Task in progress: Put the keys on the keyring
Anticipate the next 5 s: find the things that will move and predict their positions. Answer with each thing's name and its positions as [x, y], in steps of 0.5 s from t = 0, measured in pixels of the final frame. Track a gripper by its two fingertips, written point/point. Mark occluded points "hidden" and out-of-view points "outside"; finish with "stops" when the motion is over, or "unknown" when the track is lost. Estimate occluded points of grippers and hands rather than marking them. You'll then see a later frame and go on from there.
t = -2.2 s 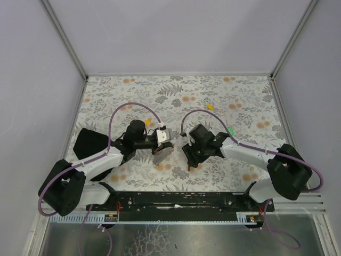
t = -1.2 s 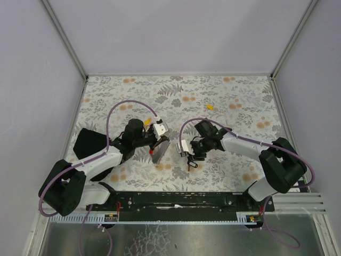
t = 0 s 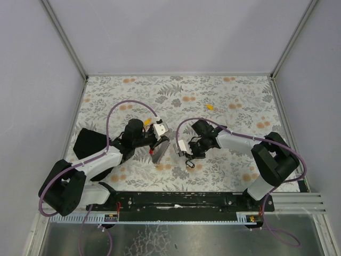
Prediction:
key with black tag: [190, 164] [189, 157] hidden hidden [199, 147] hidden hidden hidden hidden hidden hidden
robot's right gripper: [189, 159]/[189, 159] [198, 152]/[198, 152] [219, 146]/[219, 146] [207, 149]/[207, 149] [196, 147]/[197, 146] [192, 145]/[198, 138] [194, 149]/[197, 145] [196, 146]/[198, 144] [197, 146]/[197, 146] [195, 152]/[195, 152] [204, 155]/[204, 155]

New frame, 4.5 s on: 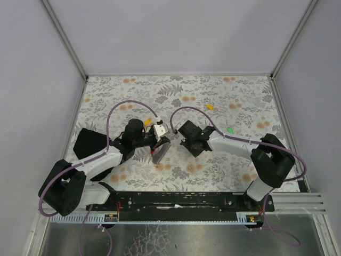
key with black tag: hidden hidden [194, 155] [194, 154] hidden hidden hidden hidden hidden [191, 152] [187, 150]
robot's right gripper: [195, 152]/[195, 152] [205, 155]/[205, 155] [194, 151]/[194, 151] [188, 150]/[189, 149] [186, 146]/[189, 143] [190, 156]/[193, 153] [187, 149]/[190, 147] [188, 151]/[190, 150] [189, 150]/[189, 150] [190, 147]/[190, 147] [185, 145]/[185, 145]

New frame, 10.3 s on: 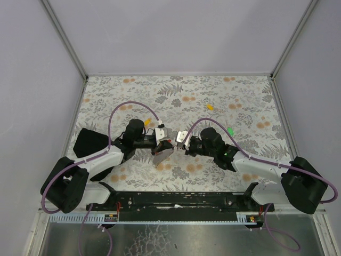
key with black tag: [184, 151] [184, 151] [184, 151] [184, 151] [183, 150] [182, 149] [183, 148] [189, 149] [187, 150] [197, 158] [203, 163]
robot's right gripper: [177, 145]/[177, 145] [177, 145]/[177, 145] [177, 145]/[177, 145] [177, 145]/[177, 145] [177, 145]/[177, 145] [177, 144]/[177, 144] [178, 141]/[178, 141] [188, 146]/[188, 146] [186, 148]/[186, 148] [194, 149]/[194, 149] [210, 167]/[210, 167]

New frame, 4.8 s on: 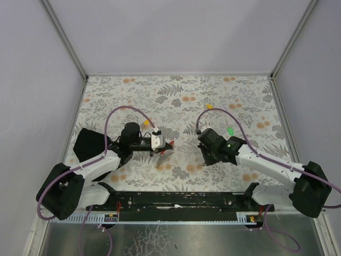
key with black tag: [205, 163] [198, 161] [197, 154] [196, 151] [201, 153] [202, 155] hidden hidden hidden hidden hidden
robot's right gripper: [207, 161]/[207, 161] [203, 157]/[203, 157] [196, 149]/[196, 149] [199, 149]/[199, 149] [203, 150]/[203, 150] [202, 154]/[202, 154] [192, 145]/[192, 145] [187, 144]/[190, 142] [183, 145]/[188, 138] [176, 148]/[178, 142] [173, 145]/[174, 144]

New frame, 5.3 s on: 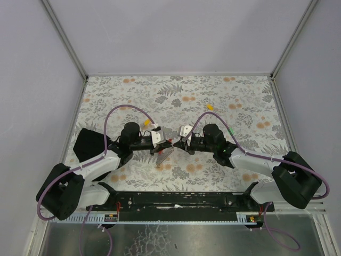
grey keyring holder with red tag: [165, 154] [167, 152] [167, 152] [168, 150] [169, 148] [171, 145] [170, 140] [171, 140] [170, 140] [170, 141] [171, 137]
robot's left gripper: [172, 144]/[173, 145] [168, 139]/[169, 143] [169, 140]/[170, 145] [169, 138]/[170, 143] [169, 139]/[169, 140] [171, 136]/[171, 136] [168, 132]/[168, 132] [168, 132]/[168, 132] [168, 133]/[168, 133] [168, 133]/[168, 133] [157, 128]/[163, 133]
robot's right gripper: [174, 145]/[174, 145] [175, 144]/[175, 144] [173, 143]/[173, 143] [172, 142]/[172, 142] [172, 142]/[172, 140] [178, 139]/[181, 130] [174, 133]/[177, 127] [171, 133]/[173, 129] [170, 130]/[171, 128] stops

